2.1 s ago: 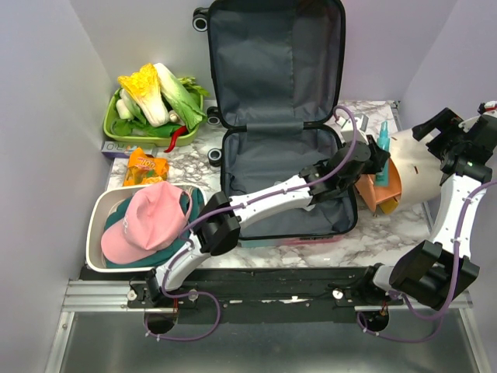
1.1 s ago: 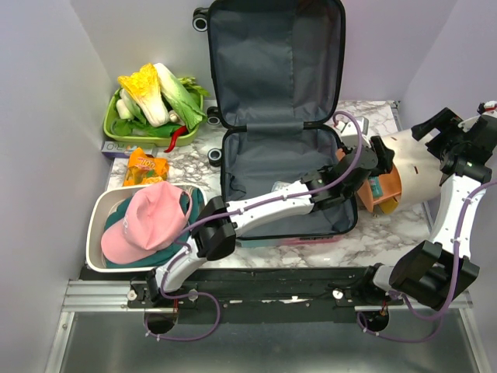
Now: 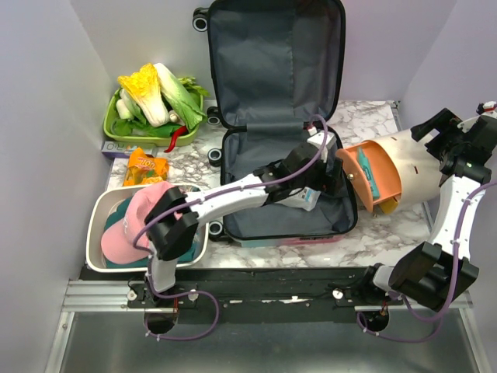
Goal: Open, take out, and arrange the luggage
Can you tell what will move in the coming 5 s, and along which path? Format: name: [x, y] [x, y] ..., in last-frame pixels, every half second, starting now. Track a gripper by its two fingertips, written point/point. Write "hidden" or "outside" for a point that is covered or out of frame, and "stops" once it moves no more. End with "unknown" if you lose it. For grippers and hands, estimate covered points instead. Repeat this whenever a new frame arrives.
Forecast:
round cream drawer cabinet: [401, 171] [401, 171] [401, 171] [401, 171] [401, 171] [401, 171] [402, 171] [406, 172] [407, 175] [408, 177] [408, 180]
orange drawer: [370, 176] [379, 172] [385, 170] [386, 169] [386, 169] [386, 168] [388, 167] [392, 171] [394, 174] [394, 177] [398, 184]
yellow drawer: [377, 183] [377, 183] [377, 183] [377, 183] [377, 183] [378, 183] [379, 183] [385, 186] [387, 191] [387, 195] [387, 203]
robot's left gripper: [320, 173]/[343, 183] [354, 159]/[377, 167] [365, 157]/[388, 162] [357, 180]/[376, 188] [365, 172]/[375, 179] [365, 179]/[373, 184] [367, 180]/[374, 184] [375, 183]/[377, 184] [377, 186]/[379, 187] [374, 196]/[376, 197] [373, 209]/[376, 210]
robot's right gripper: [413, 129]/[434, 145] [413, 127]/[434, 144] [413, 126]/[434, 143] [414, 125]/[435, 141] [414, 125]/[435, 141] [414, 125]/[435, 141] [414, 125]/[435, 141] [415, 127]/[437, 143] [397, 139]/[420, 154] [405, 137]/[428, 154] [412, 133]/[435, 150]

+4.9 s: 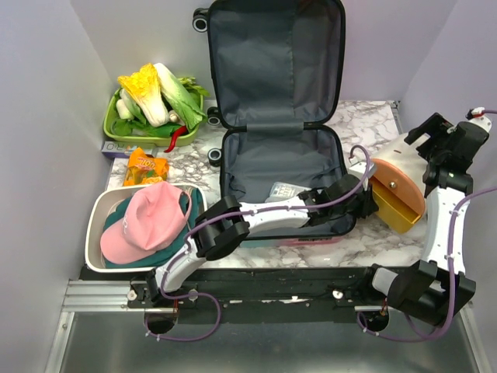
round cream drawer cabinet: [408, 180] [408, 181] [408, 181] [408, 181] [408, 181] [408, 181] [408, 181] [406, 177] [403, 171] [404, 170] [403, 166]
robot's left gripper: [373, 207]/[376, 208] [371, 213]/[374, 215] [366, 215]/[374, 220] [372, 222]/[388, 235] [339, 176]/[363, 186] [352, 168]/[371, 179] [355, 173]/[361, 177] [360, 177]/[360, 177] stops
robot's right gripper: [412, 133]/[435, 150] [414, 131]/[437, 149] [414, 130]/[437, 147] [414, 130]/[438, 147] [405, 149]/[431, 165] [414, 172]/[435, 196] [423, 175]/[442, 201] [423, 161]/[441, 185] [420, 139]/[441, 159] [404, 151]/[426, 170] [390, 166]/[409, 185]

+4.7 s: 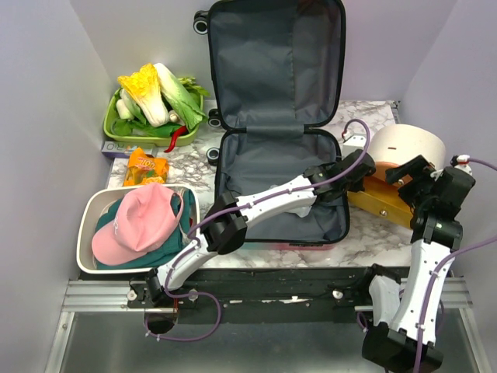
round cream drawer cabinet: [404, 169] [402, 164] [401, 161] stops
orange drawer: [401, 178] [401, 171] [401, 167] stops
white plastic packet: [289, 200] [289, 200] [289, 200] [289, 200] [289, 200] [289, 200] [289, 200] [289, 200] [291, 196] [336, 151] [360, 145]
robot's left gripper: [359, 180]/[359, 180] [360, 181]/[360, 181] [359, 182]/[359, 182] [359, 188]/[359, 188] [364, 195]/[378, 202] [327, 179]/[354, 192] [225, 164]/[253, 164] [203, 172]/[230, 166] [199, 173]/[226, 166] [200, 173]/[226, 166] [199, 163]/[226, 155]
robot's right gripper: [389, 170]/[409, 189] [389, 162]/[408, 179] [388, 157]/[410, 172] [389, 157]/[410, 172] [391, 156]/[414, 171] [389, 151]/[415, 162] [299, 177]/[314, 156] [282, 204]/[292, 185] [286, 203]/[290, 198] [337, 149]/[343, 142] [363, 145]/[366, 136]

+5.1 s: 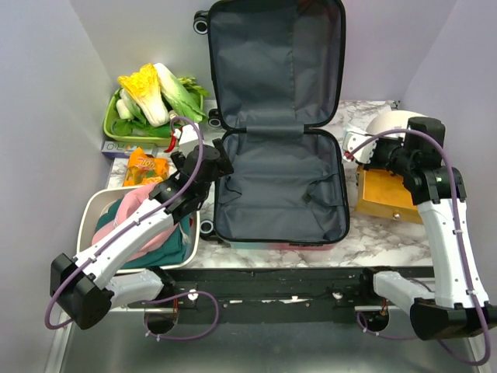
yellow drawer: [398, 195] [398, 195] [398, 195] [398, 195] [398, 195] [398, 195] [398, 195] [398, 194] [399, 188] [400, 182] [400, 176]
white plastic packet: [363, 146] [384, 175] [385, 190] [386, 190] [387, 190] [387, 190] [387, 190] [387, 189] [387, 181] hidden hidden
robot's left gripper: [198, 165]/[225, 157] [198, 166]/[224, 156] [197, 162]/[223, 152] [198, 159]/[224, 151] [217, 161]/[243, 155] [212, 167]/[239, 162] [219, 171]/[245, 167] [218, 171]/[244, 169] [215, 171]/[242, 168] stops
robot's right gripper: [368, 148]/[371, 139] [391, 170]/[394, 162] [386, 191]/[395, 170] [380, 174]/[396, 143] [322, 91]/[347, 66] [340, 161]/[367, 163] [360, 221]/[373, 228] [378, 212]/[384, 216] [384, 200]/[389, 204] [389, 180]/[398, 186] [392, 171]/[402, 178]

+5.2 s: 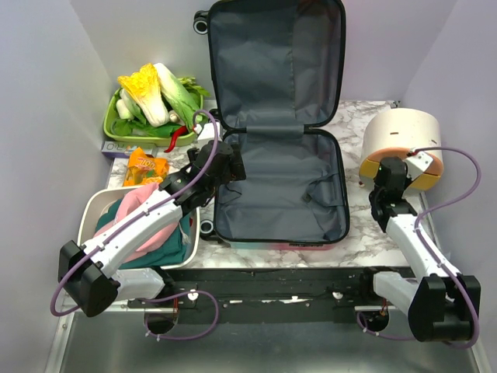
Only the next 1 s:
robot's right gripper: [391, 171]/[400, 178] [389, 166]/[400, 176] [363, 159]/[390, 166]

